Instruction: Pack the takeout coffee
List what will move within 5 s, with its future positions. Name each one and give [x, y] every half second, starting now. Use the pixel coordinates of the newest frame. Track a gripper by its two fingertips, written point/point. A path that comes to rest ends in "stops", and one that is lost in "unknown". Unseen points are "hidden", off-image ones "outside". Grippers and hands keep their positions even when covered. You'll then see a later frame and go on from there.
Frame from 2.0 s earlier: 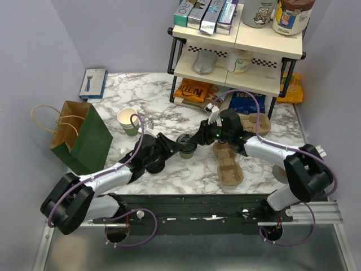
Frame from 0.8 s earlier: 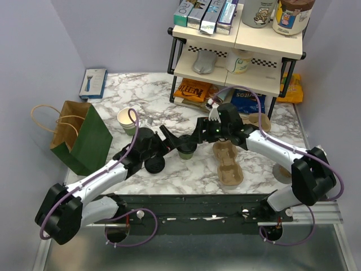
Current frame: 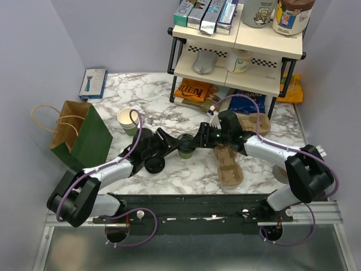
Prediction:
green coffee cup with black lid: [186, 146] [185, 143] [185, 141] [186, 141] [185, 141] [185, 140] [184, 139] [185, 136] stops
robot's left gripper: [177, 146]/[182, 142] [178, 145]/[181, 141] [178, 143]/[181, 139] [175, 148]/[184, 140] [169, 144]/[181, 135] [172, 140]/[180, 134] [175, 140]/[179, 136] [177, 137]/[180, 134] [178, 136]/[181, 133] [176, 138]/[186, 129] [160, 137]/[173, 129]
robot's right gripper: [189, 146]/[195, 146] [190, 142]/[195, 142] [190, 138]/[194, 138] [187, 134]/[196, 135] [188, 135]/[198, 136] [188, 141]/[196, 142] [190, 139]/[194, 140] [191, 134]/[194, 136] [193, 132]/[195, 134] [189, 127]/[199, 131] [201, 118]/[215, 120]

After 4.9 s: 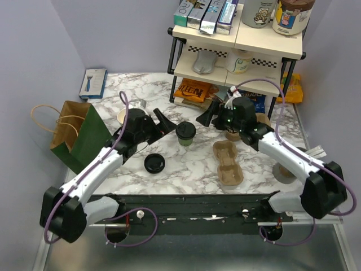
green coffee cup with black lid: [186, 133] [186, 133] [186, 133] [186, 133] [186, 133] [186, 133] [185, 133] [183, 133] [184, 123] [198, 117] [206, 115]
black plastic lid: [155, 164] [155, 164] [154, 163] [151, 158] [143, 153] stops
robot's left gripper: [164, 134]/[177, 126] [143, 166]/[156, 155] [145, 171]/[151, 165] [143, 164]/[146, 162] [132, 156]/[134, 154] [125, 151]/[136, 140] [134, 129]/[150, 121] [133, 136]/[149, 129] [130, 136]/[147, 129] stops
robot's right gripper: [198, 119]/[212, 121] [210, 122]/[226, 123] [211, 122]/[226, 123] [214, 124]/[230, 125] [216, 124]/[233, 126] [213, 129]/[229, 128] [191, 130]/[204, 128] [186, 130]/[192, 131] [185, 122]/[188, 123] [206, 115]/[209, 116] [213, 116]/[216, 118]

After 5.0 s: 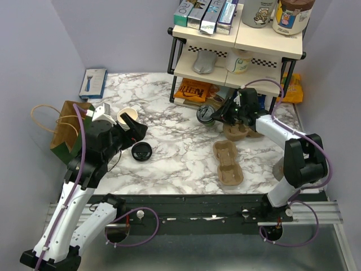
green paper bag: [81, 137] [81, 137] [81, 137] [81, 137] [81, 136] [69, 130] [68, 91] [136, 97] [167, 119] [176, 133] [188, 137]
robot's left gripper: [129, 134]/[146, 126] [129, 131]/[145, 123] [110, 112]/[129, 102] [64, 132]/[83, 118] [77, 136]/[85, 130] [76, 124]/[76, 124] [61, 86]/[61, 86] [147, 93]/[147, 93] [166, 112]/[166, 112] [177, 125]/[178, 125] [181, 123]/[202, 125]
robot's right gripper: [213, 116]/[215, 118] [215, 115]/[221, 121] [220, 99]/[232, 104] [223, 114]/[237, 110] [223, 114]/[238, 111] [224, 114]/[239, 112] [228, 109]/[244, 110] [232, 108]/[247, 112] [233, 113]/[248, 117] [233, 117]/[248, 121] [227, 126]/[243, 122]

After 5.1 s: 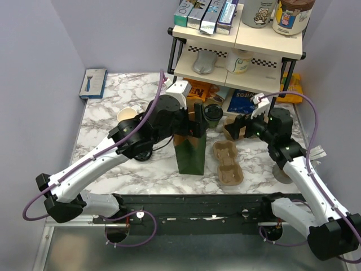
robot's left gripper: [187, 119]/[208, 123] [167, 111]/[189, 114] [151, 120]/[172, 116] [171, 115]/[171, 115] [175, 118]/[175, 118] [173, 119]/[173, 119] [152, 121]/[152, 121] [149, 121]/[149, 121] [155, 122]/[155, 122] [164, 136]/[164, 136] [165, 126]/[165, 126]
robot's right gripper: [226, 125]/[241, 118] [226, 140]/[234, 121] [201, 120]/[213, 106] [193, 118]/[205, 116] [186, 105]/[199, 107] [191, 106]/[192, 107] [216, 111]/[216, 111] [208, 130]/[208, 130] [205, 126]/[205, 126] [203, 131]/[203, 131] [201, 119]/[205, 116]

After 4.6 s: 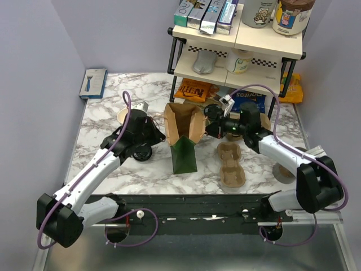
robot's left gripper: [165, 136]/[165, 136] [165, 125]/[165, 125] [163, 123]/[163, 123] [154, 120]/[154, 120] [154, 119]/[155, 119] [146, 120]/[162, 117] [138, 118]/[154, 117] [137, 119]/[153, 117] stops
robot's right gripper: [202, 130]/[202, 130] [201, 119]/[207, 114] [209, 102]/[220, 99] [232, 105]/[248, 107] [226, 151]/[241, 160] [223, 158]/[237, 170] [225, 157]/[236, 170] [230, 161]/[236, 167] [229, 160]/[236, 167] [230, 159]/[240, 170] [230, 159]/[237, 166]

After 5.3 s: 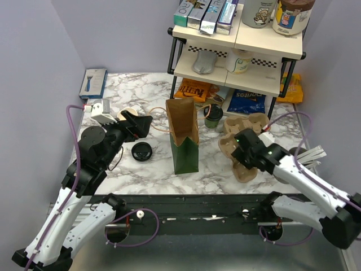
green paper bag: [183, 135] [183, 135] [183, 135] [184, 135] [184, 135] [185, 136] [186, 137] [188, 140] [188, 144] [185, 147] [182, 151]
cardboard cup carrier: [237, 159] [243, 104] [191, 82] [188, 91] [187, 89] [187, 93] [188, 108] [189, 123] [188, 132] [186, 138] [182, 144]
robot's left gripper: [134, 119]/[151, 116] [136, 120]/[153, 117] [138, 128]/[154, 126] [138, 134]/[154, 130] [138, 132]/[154, 128] [146, 122]/[161, 117] [156, 117]/[156, 117] [156, 119]/[156, 119] [154, 118]/[154, 118] stops
robot's right gripper: [234, 153]/[241, 160] [238, 100]/[246, 100] [191, 87]/[194, 75] [191, 106]/[188, 95] [183, 93]/[181, 83] [185, 95]/[183, 85] [187, 112]/[184, 103] [190, 129]/[186, 121] [192, 143]/[187, 135] [189, 147]/[186, 138] [183, 150]/[181, 141]

